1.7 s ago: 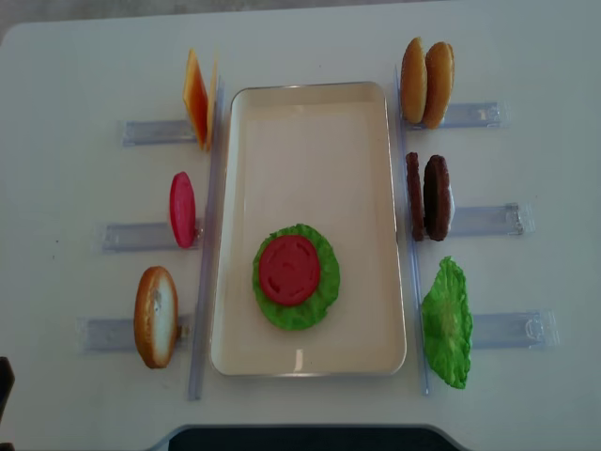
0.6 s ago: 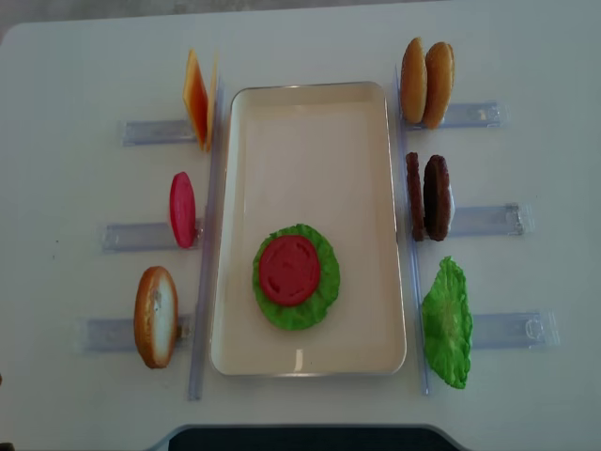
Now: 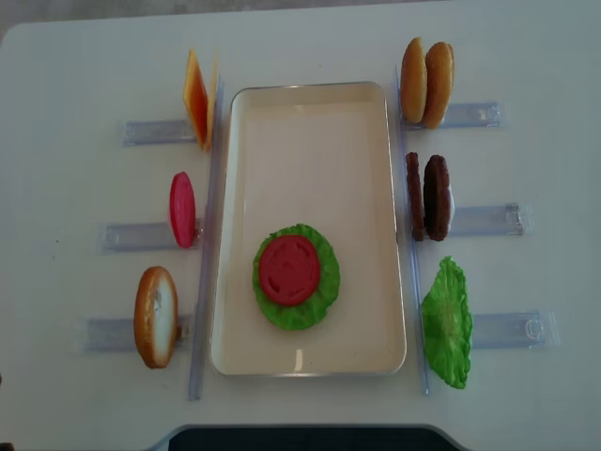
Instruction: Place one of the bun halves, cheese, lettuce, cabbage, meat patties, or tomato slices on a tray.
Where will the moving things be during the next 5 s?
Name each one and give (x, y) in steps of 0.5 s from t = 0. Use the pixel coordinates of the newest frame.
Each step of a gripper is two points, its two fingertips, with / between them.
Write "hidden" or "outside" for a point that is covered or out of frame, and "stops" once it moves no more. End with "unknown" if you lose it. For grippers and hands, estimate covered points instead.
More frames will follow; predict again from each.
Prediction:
black robot gripper: outside outside outside outside outside outside (456, 146)/(522, 142) (394, 161)/(458, 148) (380, 178)/(442, 161) (379, 193)/(440, 175) (377, 196)/(436, 178)

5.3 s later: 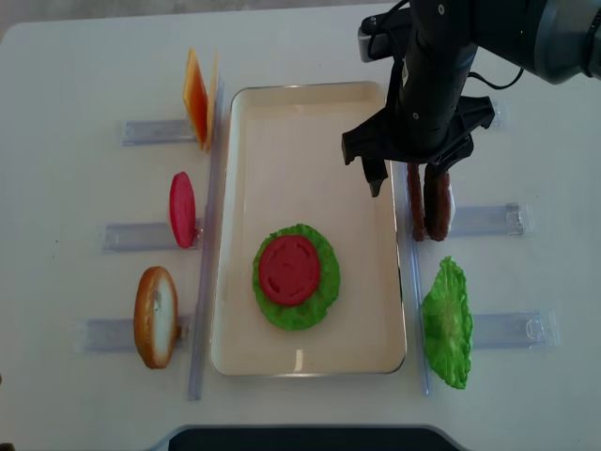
brown meat patty: (415, 196) (415, 196) (415, 196) (415, 196) (415, 196) (414, 197) (413, 198) (414, 198) (407, 187) (400, 135) (401, 118)
black robot gripper: (375, 196)/(434, 179) (368, 200)/(429, 184) (368, 203)/(428, 186) (371, 206)/(428, 187) (382, 201)/(431, 184) (389, 200)/(426, 187) (397, 197)/(417, 190) (403, 195)/(416, 190) (398, 183)/(411, 178) (392, 130)/(406, 125) (393, 111)/(409, 106)

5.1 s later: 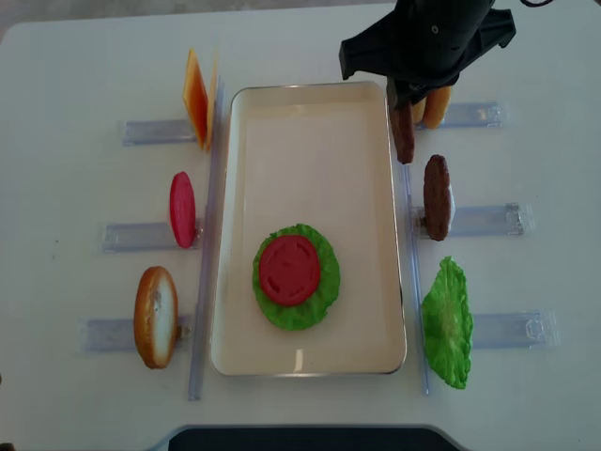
brown meat patty: (401, 116) (432, 173) (430, 232) (395, 227) (348, 205) (303, 208) (283, 234) (274, 265) (276, 267) (269, 262) (269, 257)
black robot gripper: (393, 109)/(409, 104) (423, 170)/(437, 170) (420, 224)/(434, 227) (389, 217)/(401, 221) (349, 193)/(356, 195) (313, 199)/(315, 195) (292, 227)/(292, 222) (280, 259)/(278, 256) (282, 260)/(280, 256) (275, 256)/(273, 252) (276, 251)/(275, 246)

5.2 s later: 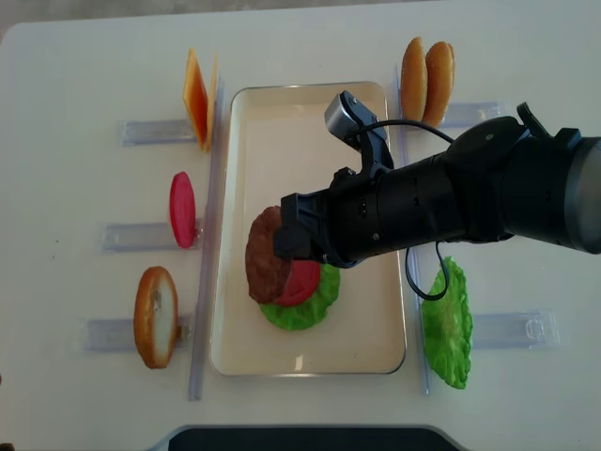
brown meat patty: (269, 255) (269, 254) (272, 263) (267, 273) (275, 255) (277, 254) (280, 256) (280, 257) (281, 257) (286, 262) (291, 265)
black robot gripper: (276, 248)/(275, 242) (277, 247)/(276, 242) (279, 255)/(278, 250) (276, 263)/(274, 258) (286, 245)/(284, 239) (287, 245)/(285, 239) (290, 248)/(288, 243) (291, 250)/(289, 244) (291, 251)/(289, 245) (296, 256)/(282, 249) (312, 257)/(288, 252)

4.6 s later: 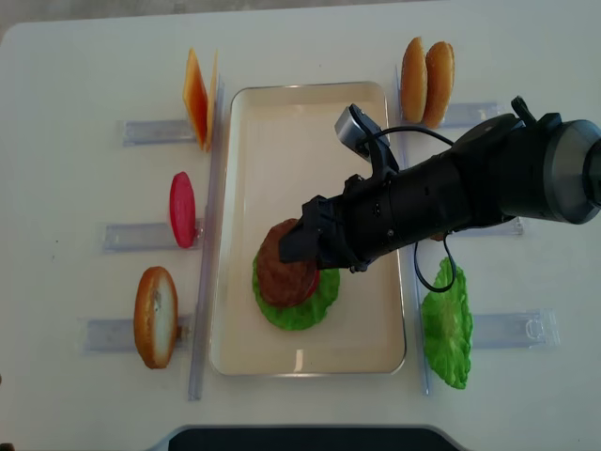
brown meat patty: (286, 263) (291, 265) (296, 272) stops
black robot gripper: (297, 256)/(281, 250) (314, 257)/(289, 252) (330, 239)/(302, 237) (375, 172)/(340, 172) (470, 83)/(415, 90) (542, 32)/(475, 40) outside outside outside outside outside

